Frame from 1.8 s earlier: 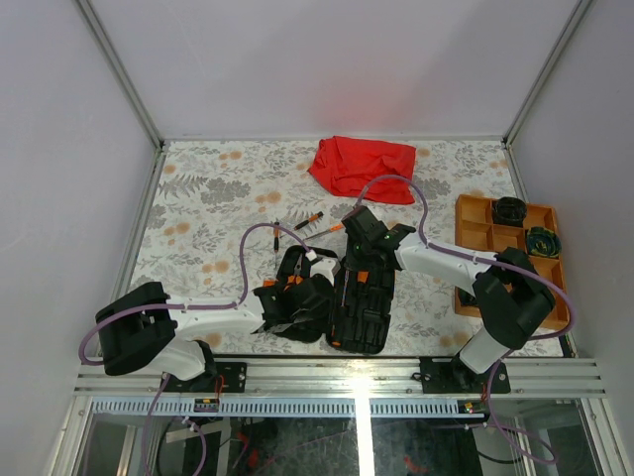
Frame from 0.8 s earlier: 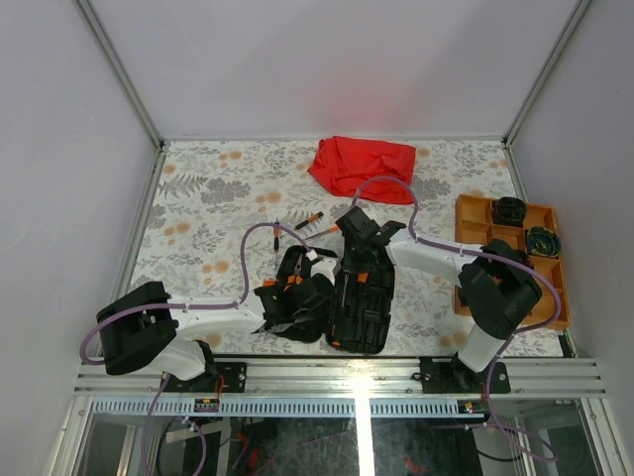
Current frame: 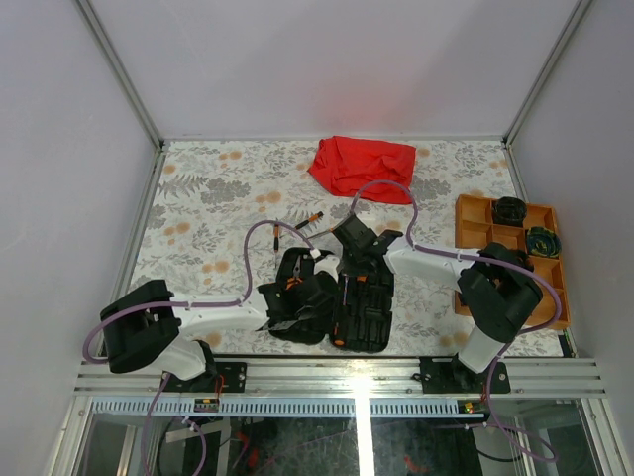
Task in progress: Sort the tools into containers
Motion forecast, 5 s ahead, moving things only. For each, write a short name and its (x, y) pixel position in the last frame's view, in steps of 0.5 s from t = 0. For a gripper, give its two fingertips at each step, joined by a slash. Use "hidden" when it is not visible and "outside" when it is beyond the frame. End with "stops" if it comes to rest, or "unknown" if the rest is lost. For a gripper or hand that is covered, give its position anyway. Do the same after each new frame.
robot's left gripper: (341, 318)/(344, 319) (343, 318)/(347, 318) (341, 320)/(345, 320) (340, 321)/(344, 321) (341, 316)/(345, 316) (337, 292)/(351, 295) (280, 253)/(295, 252) (269, 253)/(283, 252) (265, 244)/(283, 241) (264, 244)/(278, 241) (268, 248)/(278, 246)
robot's right gripper: (349, 275)/(349, 275) (346, 273)/(346, 273) (346, 273)/(346, 273) (346, 275)/(346, 275) (347, 274)/(349, 274) (361, 257)/(372, 258) (383, 296)/(401, 297) (391, 310)/(392, 310) (399, 304)/(400, 304) (393, 284)/(395, 284) (400, 292)/(404, 292)

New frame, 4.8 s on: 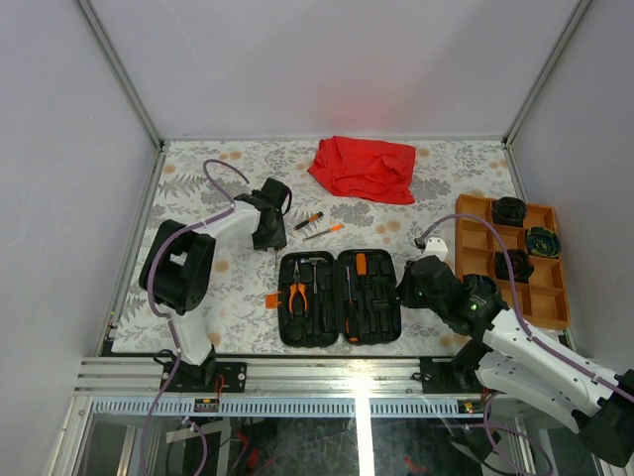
small black and orange screwdriver: (276, 243) (275, 242) (269, 240) (284, 240) (314, 256) (339, 285) (343, 295) (346, 292) (348, 286) (351, 261) (345, 239)
robot's left gripper: (266, 248)/(277, 246) (272, 247)/(277, 246) (266, 244)/(269, 243) (271, 240)/(273, 240) (325, 271)/(327, 272) (338, 290)/(340, 292) (341, 300)/(343, 302) (341, 305)/(343, 307) (335, 292)/(347, 303) (314, 248)/(337, 256) (310, 245)/(333, 248)
robot's right gripper: (398, 289)/(400, 289) (400, 295)/(405, 295) (396, 289)/(410, 290) (393, 262)/(409, 261) (370, 272)/(386, 249) (361, 300)/(357, 276) (358, 294)/(353, 275) (358, 296)/(354, 286) (358, 288)/(358, 288) (362, 277)/(362, 276) (352, 260)/(353, 260)

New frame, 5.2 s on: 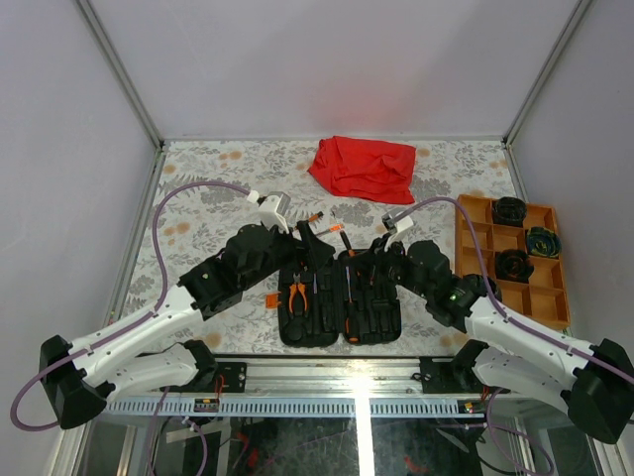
small black and orange screwdriver: (343, 234) (349, 230) (345, 231) (341, 233) (338, 234) (340, 236) (342, 242) (351, 243) (373, 258) (385, 291) (380, 308)
robot's left gripper: (310, 245)/(333, 248) (312, 244)/(335, 246) (314, 228)/(335, 226) (333, 223)/(339, 222) (338, 223)/(338, 223) (341, 227)/(341, 227) (343, 231)/(343, 231) (342, 234)/(346, 234) (296, 202)/(323, 200) (201, 155)/(222, 146) (185, 152)/(210, 141)
robot's right gripper: (350, 258)/(350, 258) (353, 255)/(354, 255) (343, 256)/(344, 256) (341, 258)/(342, 258) (339, 264)/(347, 259) (344, 255)/(354, 249) (341, 254)/(348, 250) (346, 254)/(346, 254) (376, 261)/(376, 261) (388, 305)/(388, 305) (379, 316)/(379, 316)

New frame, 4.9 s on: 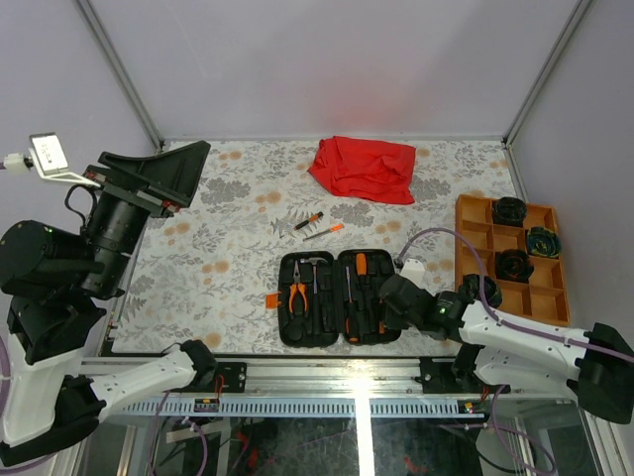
robot's left gripper: (183, 151)/(206, 140) (187, 153)/(215, 142) (192, 165)/(222, 156) (232, 186)/(270, 177) (272, 236)/(308, 229) (275, 239)/(310, 231) (282, 242)/(317, 235) (287, 245)/(322, 238) (291, 251)/(325, 245) stops
robot's right gripper: (381, 316)/(381, 316) (380, 315)/(380, 315) (374, 314)/(380, 314) (379, 307)/(384, 307) (367, 303)/(376, 302) (368, 304)/(372, 304) (376, 305)/(380, 304) (377, 305)/(380, 304) (377, 306)/(379, 306) stops

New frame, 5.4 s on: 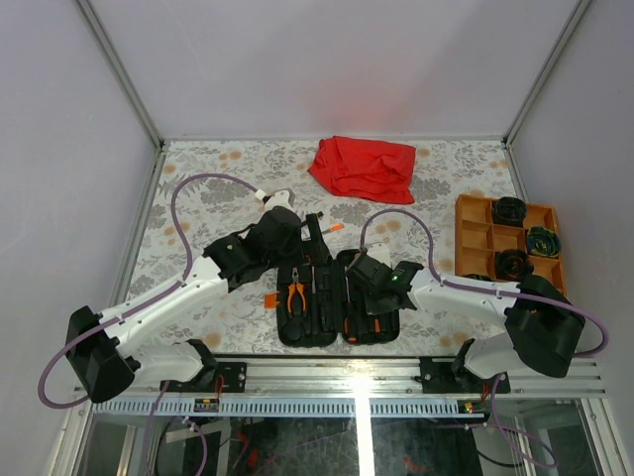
small black and orange screwdriver: (303, 224) (303, 224) (303, 224) (303, 224) (303, 224) (303, 224) (303, 224) (303, 224) hidden (309, 220) (317, 206)
robot's left gripper: (293, 255)/(327, 250) (280, 244)/(314, 242) (265, 246)/(299, 243) (239, 241)/(270, 232) (223, 244)/(255, 234) (214, 248)/(247, 238) stops
robot's right gripper: (377, 312)/(377, 312) (368, 310)/(376, 308) (352, 270)/(368, 264) (323, 238)/(340, 224) (299, 232)/(307, 209) (295, 229)/(297, 207) (297, 228)/(299, 208) (301, 234)/(303, 216) (303, 225)/(304, 220) (308, 222)/(309, 220) (313, 193)/(315, 191)

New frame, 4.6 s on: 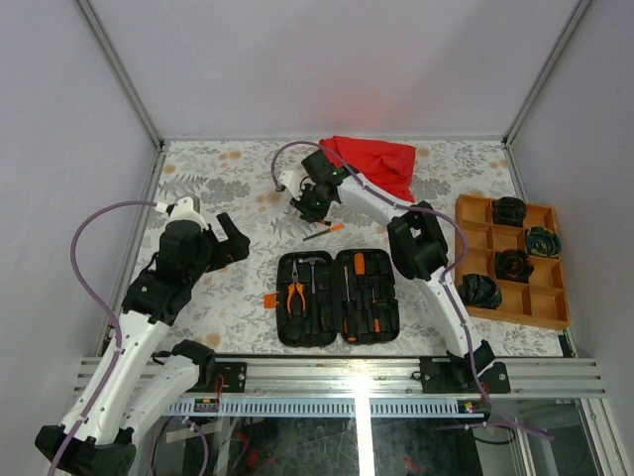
small black and orange screwdriver: (311, 217) (319, 203) (326, 209) (333, 222) (339, 233) (340, 234) (344, 233) (345, 233) (345, 233) (346, 235) (346, 238)
robot's left gripper: (214, 249)/(247, 239) (216, 250)/(249, 240) (244, 248)/(273, 242) (295, 260)/(322, 263) (322, 263)/(344, 267) (337, 262)/(347, 264) (342, 262)/(344, 263) (341, 261)/(343, 262) (341, 262)/(344, 262) (341, 266)/(344, 267) (339, 267)/(345, 268)
robot's right gripper: (310, 220)/(310, 218) (316, 193)/(318, 191) (324, 221)/(326, 220) (338, 238)/(340, 238) (338, 236)/(339, 236) (338, 241)/(339, 241) (341, 242)/(341, 243) (342, 242)/(348, 244) (345, 240)/(352, 242) (341, 239)/(345, 240) (343, 239)/(344, 239)

